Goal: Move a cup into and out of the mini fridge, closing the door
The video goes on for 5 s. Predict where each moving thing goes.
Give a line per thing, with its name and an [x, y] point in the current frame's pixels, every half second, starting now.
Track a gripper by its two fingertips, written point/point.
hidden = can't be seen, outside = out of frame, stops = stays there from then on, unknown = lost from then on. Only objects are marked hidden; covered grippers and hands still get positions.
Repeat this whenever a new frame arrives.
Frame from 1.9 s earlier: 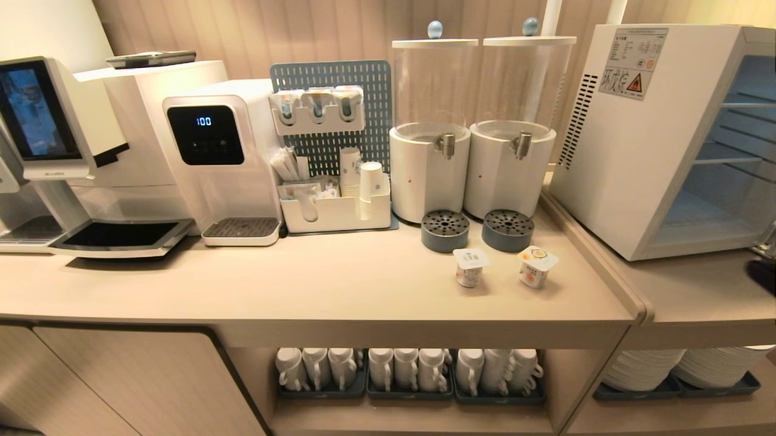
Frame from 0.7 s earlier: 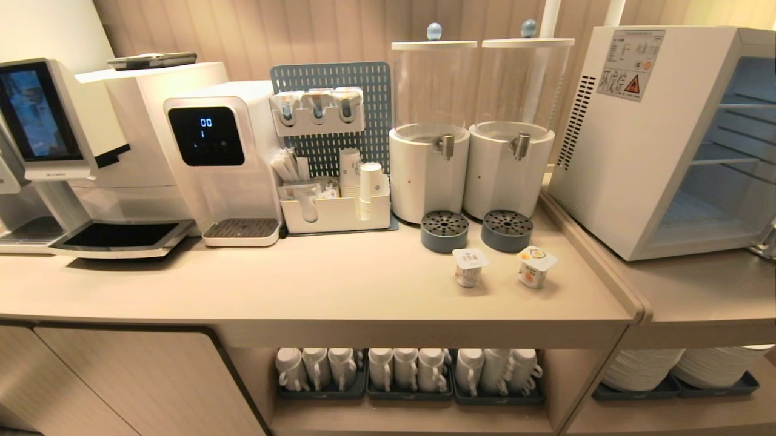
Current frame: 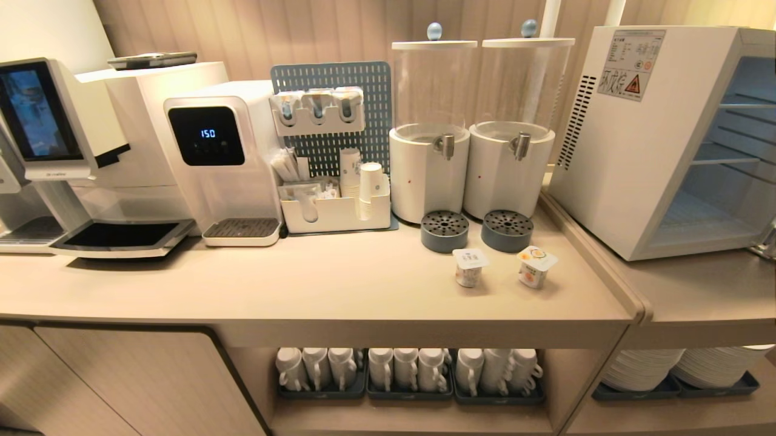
mini fridge glass door: hidden hidden hidden [764, 226] [753, 205] [742, 185] [724, 177] [691, 178] [661, 179] [646, 179] [633, 179]

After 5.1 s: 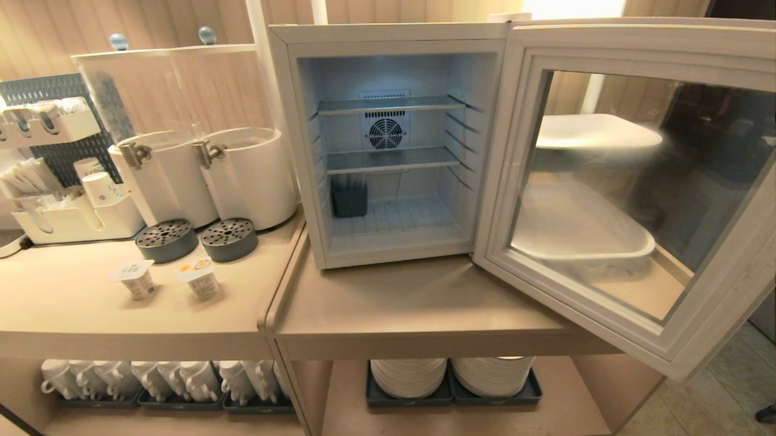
mini fridge glass door: [629, 179] [629, 179] [629, 179] [629, 179] [629, 179] [629, 179] [619, 192] [551, 193] [448, 181] [407, 166] [401, 158]
robot's right gripper: outside outside outside outside outside [770, 187]/[770, 187] [708, 196]/[708, 197] [618, 210]/[618, 210] [510, 193]/[511, 193] [452, 150]/[454, 150] [416, 151]/[417, 151]

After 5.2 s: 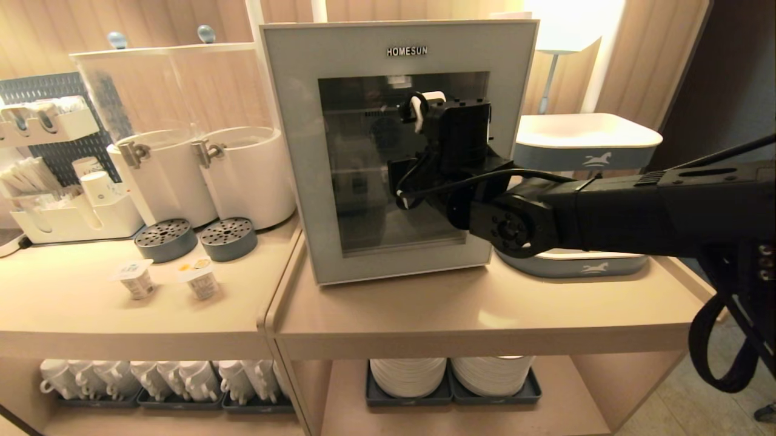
mini fridge glass door: [401, 156] [401, 156] [401, 156] [401, 156] [401, 156] [401, 156] [401, 156] [414, 155] [458, 151] [510, 149] [566, 148]
robot's right gripper: [410, 155]/[411, 155] [417, 155]/[419, 155] [591, 82]/[593, 82] outside outside outside outside stops

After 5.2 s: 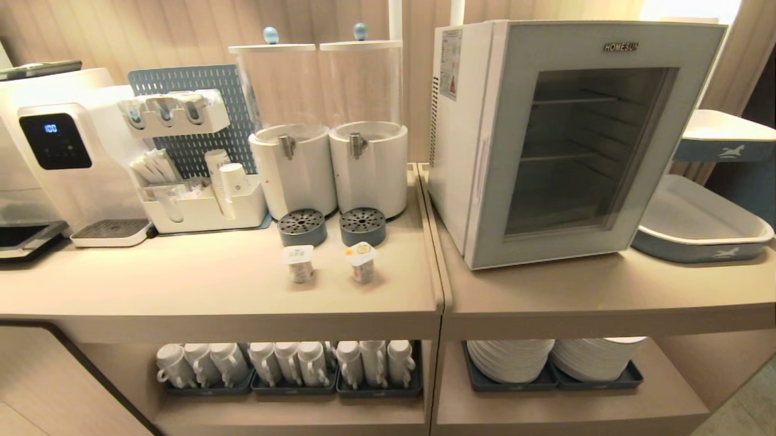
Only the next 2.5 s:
mini fridge glass door: [588, 148] [625, 149] [663, 149] [692, 150] stops

